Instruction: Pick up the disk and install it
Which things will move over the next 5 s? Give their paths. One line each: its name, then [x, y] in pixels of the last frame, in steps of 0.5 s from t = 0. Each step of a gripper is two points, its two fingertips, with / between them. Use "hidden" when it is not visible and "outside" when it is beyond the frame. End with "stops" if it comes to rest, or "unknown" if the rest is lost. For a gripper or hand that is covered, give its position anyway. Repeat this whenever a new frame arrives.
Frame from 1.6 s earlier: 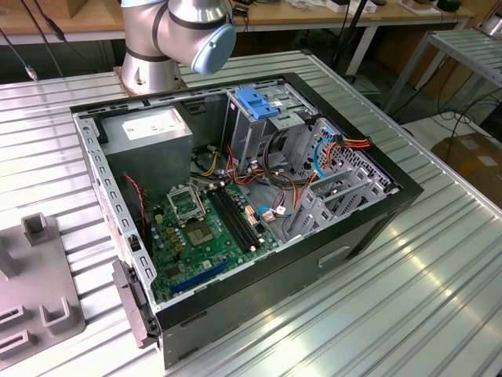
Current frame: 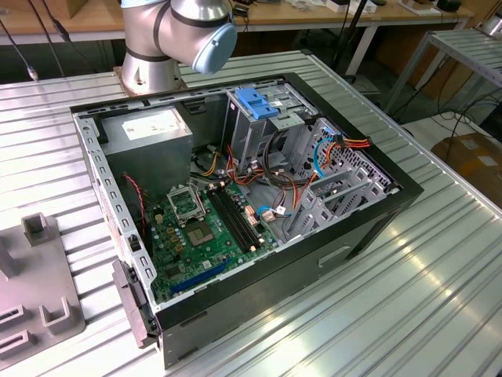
hard disk in blue caddy: hidden [2, 111] [6, 87] [9, 74] [19, 63] [33, 60] [53, 58] [77, 56] [98, 54] [119, 52] [140, 51]
gripper: outside outside outside outside outside outside [18, 37]/[23, 51] [53, 34]/[59, 47] [85, 32]/[93, 44] [111, 30]/[119, 42] [118, 30]/[126, 41]

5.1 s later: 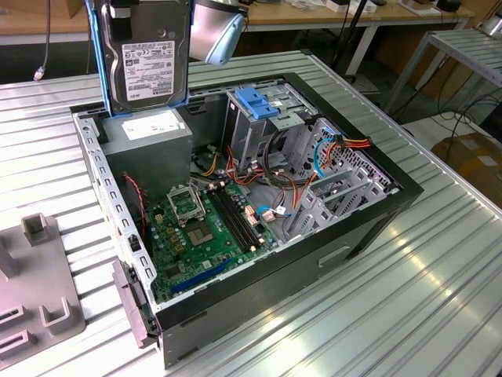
hard disk in blue caddy: [144, 50] [145, 50] [147, 52] [149, 53] [151, 54] [152, 55] [154, 57] [158, 59] [162, 59] [168, 59] [173, 59]
gripper: [118, 30]/[126, 42] [119, 31]/[127, 43] [120, 32]/[129, 44] [122, 33]/[131, 45] [124, 34]/[132, 46] [125, 35]/[134, 47] [127, 37]/[136, 49] [130, 39]/[139, 52] [140, 39]/[149, 51] [154, 38]/[163, 50] [155, 38]/[165, 50]

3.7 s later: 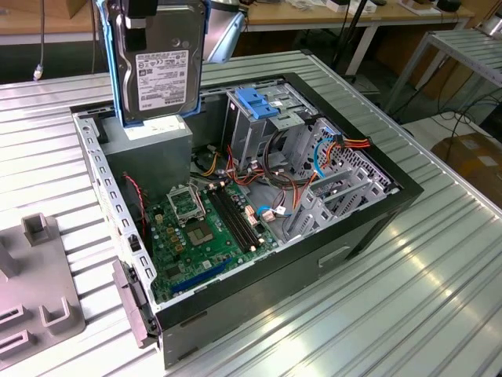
hard disk in blue caddy: [159, 60] [165, 59] [170, 59] [175, 59] [181, 58] [184, 60] [188, 61] [199, 62] [211, 62] [223, 62] [235, 62]
gripper: [132, 39]/[141, 51] [146, 38]/[155, 51] [155, 38]/[164, 50] [155, 38]/[165, 50] [155, 38]/[165, 50] [157, 40]/[166, 52] [159, 43]/[169, 55] [164, 45]/[174, 58] [182, 44]/[192, 57] [202, 43]/[213, 54] [216, 42]/[227, 53]

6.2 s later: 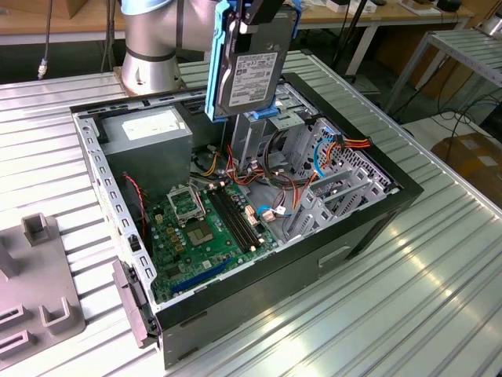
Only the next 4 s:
hard disk in blue caddy: [252, 60] [255, 61] [258, 63] [263, 68] [268, 73] [272, 78] [276, 82] [281, 86] [283, 88]
gripper: [232, 41]/[243, 52] [235, 41]/[246, 52] [238, 44]/[250, 55] [244, 49]/[256, 61] [248, 53]/[260, 65] [253, 57]/[265, 69] [257, 60]/[269, 72] [260, 64]/[273, 76] [266, 69]/[279, 81]

